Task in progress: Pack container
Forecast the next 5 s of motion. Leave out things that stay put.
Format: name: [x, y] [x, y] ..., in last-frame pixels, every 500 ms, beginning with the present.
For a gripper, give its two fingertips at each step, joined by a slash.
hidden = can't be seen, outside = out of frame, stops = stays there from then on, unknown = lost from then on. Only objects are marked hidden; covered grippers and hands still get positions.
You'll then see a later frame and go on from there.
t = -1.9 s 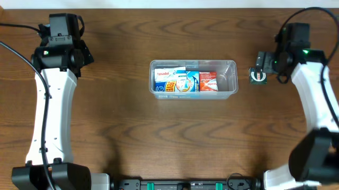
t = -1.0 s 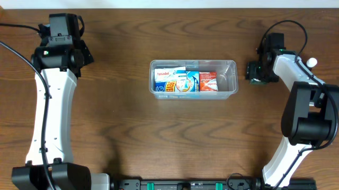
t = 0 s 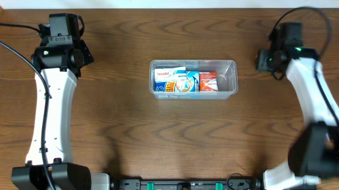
robot's right gripper: [259, 60]/[274, 62] [218, 54]/[234, 54] [189, 69]/[204, 68] [190, 72]/[204, 71] [190, 73]/[204, 72] [190, 72]/[203, 72] [184, 73]/[202, 72] [195, 74]/[195, 74] [203, 75]/[203, 75] [203, 76]/[203, 76] [206, 77]/[206, 77]

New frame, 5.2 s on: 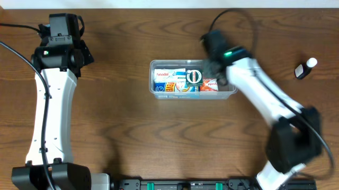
dark bottle with white cap: [306, 69] [306, 69] [306, 69] [306, 69] [306, 69] [305, 69] [303, 70] [290, 47] [245, 62] [235, 69] [225, 76]
robot's right gripper: [218, 67]/[218, 67] [323, 48]/[334, 54] [313, 59]/[336, 66] [302, 60]/[325, 63] [303, 62]/[321, 64] [306, 61]/[312, 61] [305, 61]/[311, 62] [293, 39]/[300, 39] [246, 53]/[253, 53] [226, 61]/[232, 61] [224, 63]/[230, 63]

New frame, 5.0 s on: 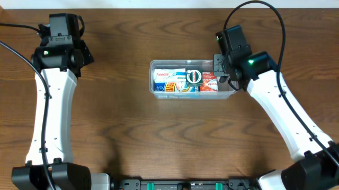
robot's right gripper: [224, 63]/[230, 63] [221, 70]/[227, 70] [220, 73]/[225, 73] [224, 73]/[230, 73] [222, 68]/[228, 68] [222, 69]/[228, 70] [220, 70]/[230, 71] [222, 62]/[239, 61] [257, 85]/[284, 83] [286, 158]/[325, 152] [287, 169]/[326, 163]

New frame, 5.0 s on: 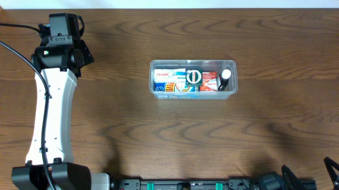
robot's left gripper: [48, 66]/[77, 55] [48, 66]/[77, 55] [47, 66]/[77, 55] [47, 66]/[77, 55] [47, 66]/[77, 55] [47, 66]/[77, 55] [47, 66]/[77, 55] [49, 98]/[79, 84] [78, 111]/[102, 100] [88, 113]/[112, 106] [89, 110]/[115, 105]
robot's right gripper: [287, 169]/[326, 163] [277, 137]/[314, 132] [259, 104]/[292, 101] [251, 103]/[279, 103] [246, 107]/[275, 106] stops

